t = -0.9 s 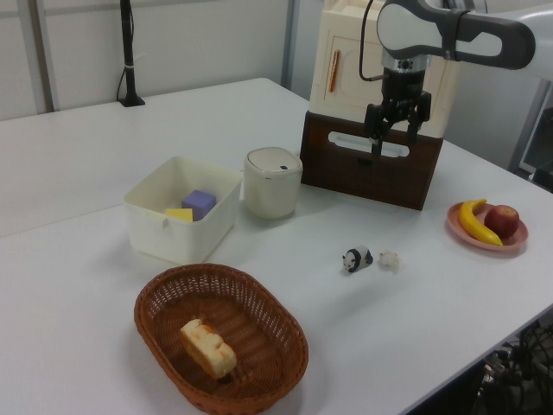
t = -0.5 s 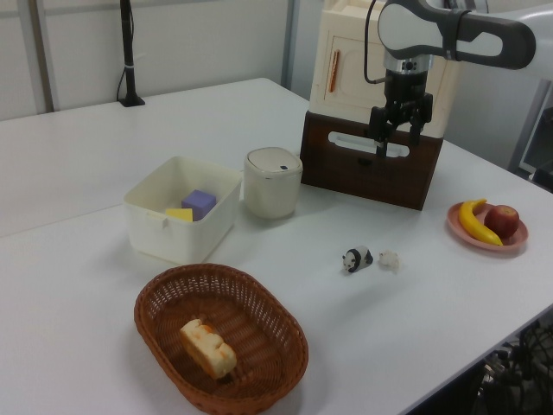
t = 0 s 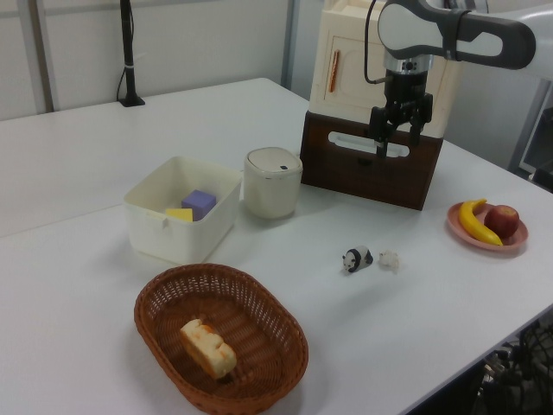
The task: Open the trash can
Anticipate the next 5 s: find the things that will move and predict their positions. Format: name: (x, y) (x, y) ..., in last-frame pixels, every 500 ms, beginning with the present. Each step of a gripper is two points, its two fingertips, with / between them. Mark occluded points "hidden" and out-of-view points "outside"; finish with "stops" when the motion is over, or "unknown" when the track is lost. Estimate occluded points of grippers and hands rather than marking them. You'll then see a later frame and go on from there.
white trash can lid: (273, 160) (273, 160) (273, 160) (273, 160) (273, 160) (273, 160) (273, 160) (273, 160) (273, 161) (273, 158) (266, 132)
gripper: (412, 146)/(382, 157) (399, 146)/(378, 154) (355, 138)/(354, 139) (307, 141)/(307, 141) (291, 149)/(291, 149) (289, 160)/(289, 160) (287, 160)/(287, 160) (285, 164)/(285, 164) (285, 165)/(285, 165) (285, 162)/(285, 162) (303, 122)/(299, 123)

